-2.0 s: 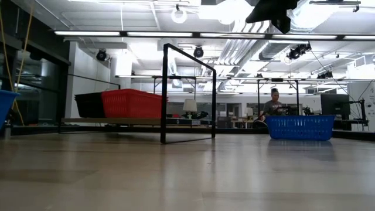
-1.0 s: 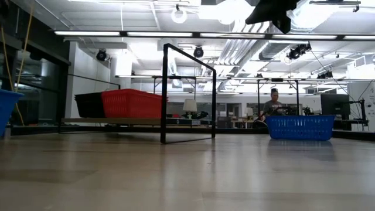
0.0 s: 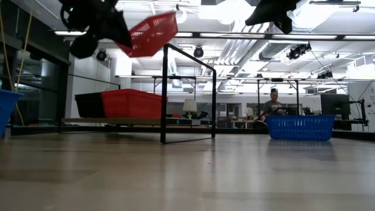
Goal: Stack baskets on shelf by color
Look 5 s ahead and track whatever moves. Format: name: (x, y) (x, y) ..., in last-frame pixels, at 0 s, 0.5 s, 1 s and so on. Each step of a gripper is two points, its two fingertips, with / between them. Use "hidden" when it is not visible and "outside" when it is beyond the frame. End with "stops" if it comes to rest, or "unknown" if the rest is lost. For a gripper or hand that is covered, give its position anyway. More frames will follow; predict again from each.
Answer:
red plastic basket: (148, 35) (146, 55) (144, 74) (145, 76) (139, 86) (137, 97) stops
robot's left gripper: (133, 47)/(133, 47) (121, 65)/(121, 65) (120, 80)/(120, 80) (119, 79)/(120, 78) (116, 74)/(122, 68) (120, 33)/(126, 26) (160, 51)/(160, 51) (158, 64)/(158, 64) (153, 76)/(153, 76) (154, 81)/(154, 81) (159, 66)/(159, 66)

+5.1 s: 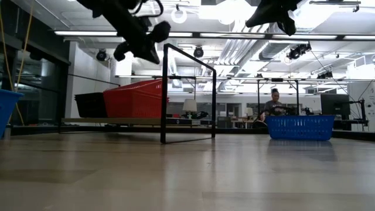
blue plastic basket: (300, 127) (300, 127) (300, 127) (300, 127) (300, 127) (300, 127) (271, 103) (223, 62) (200, 59) (192, 83) (183, 91)
robot's left gripper: (158, 63)/(158, 63) (162, 89)/(162, 89) (161, 39)/(161, 39) outside outside outside outside outside stops
robot's right gripper: (246, 25)/(246, 25) (246, 25)/(246, 25) (246, 25)/(246, 25) (244, 26)/(245, 28) (310, 94)/(329, 96) (312, 126)/(334, 129) (291, 106)/(292, 106) (247, 44)/(247, 44) (205, 62)/(205, 62) (205, 82)/(205, 82) (196, 82)/(196, 82)

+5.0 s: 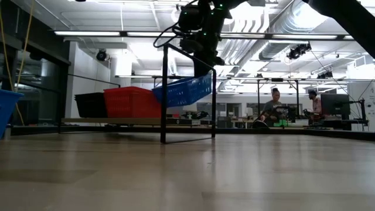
blue plastic basket: (183, 91) (172, 100) (166, 99) (166, 102) stops
robot's right gripper: (196, 82)/(196, 82) (188, 91)/(188, 91) (184, 92)/(184, 92) (183, 92)/(185, 92) (178, 79)/(184, 83) (208, 33)/(212, 39) outside/(248, 0) outside outside outside outside

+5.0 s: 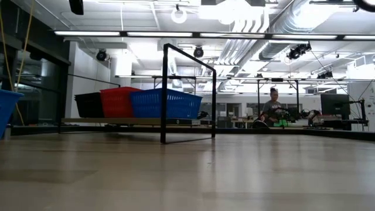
blue plastic basket: hidden hidden hidden hidden (236, 2) (202, 33) (181, 54) (175, 62) (169, 70) (170, 77) (170, 84)
robot's right gripper: outside outside outside outside (267, 12)/(267, 12) (206, 34)/(206, 34) (181, 59)/(181, 59) (176, 70)/(176, 70) (174, 71)/(174, 71) (173, 82)/(173, 82) (173, 83)/(173, 83)

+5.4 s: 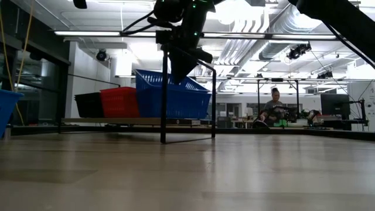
robot's left gripper: outside outside outside outside outside outside (151, 32)/(151, 32) (160, 62)/(160, 62) (163, 82)/(163, 82) (169, 80)/(169, 80) (171, 79)/(171, 79)
robot's right gripper: (176, 84)/(173, 83) (169, 66)/(165, 63) (184, 40)/(183, 43) (228, 22)/(226, 27) (231, 66)/(233, 70) (213, 95)/(213, 95) (207, 102)/(207, 102) stops

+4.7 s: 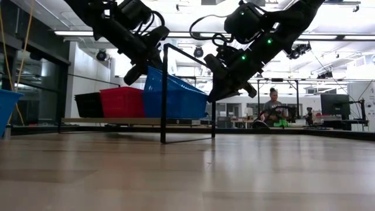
blue plastic basket: (174, 90) (171, 90) (171, 90) (173, 94) (176, 101) (175, 101) (170, 101) stops
robot's left gripper: (170, 79)/(170, 79) (169, 70)/(169, 70) (171, 54)/(171, 54) (168, 78)/(168, 78) (167, 64)/(167, 64) outside outside outside outside outside outside
robot's right gripper: (207, 100)/(207, 100) (206, 99)/(206, 99) (207, 99)/(207, 99) (207, 99)/(207, 99) (209, 105)/(209, 105) (201, 97)/(201, 97) (183, 98)/(183, 98) (186, 101)/(186, 101) (262, 79)/(262, 79) (255, 5)/(255, 5) (252, 4)/(252, 4)

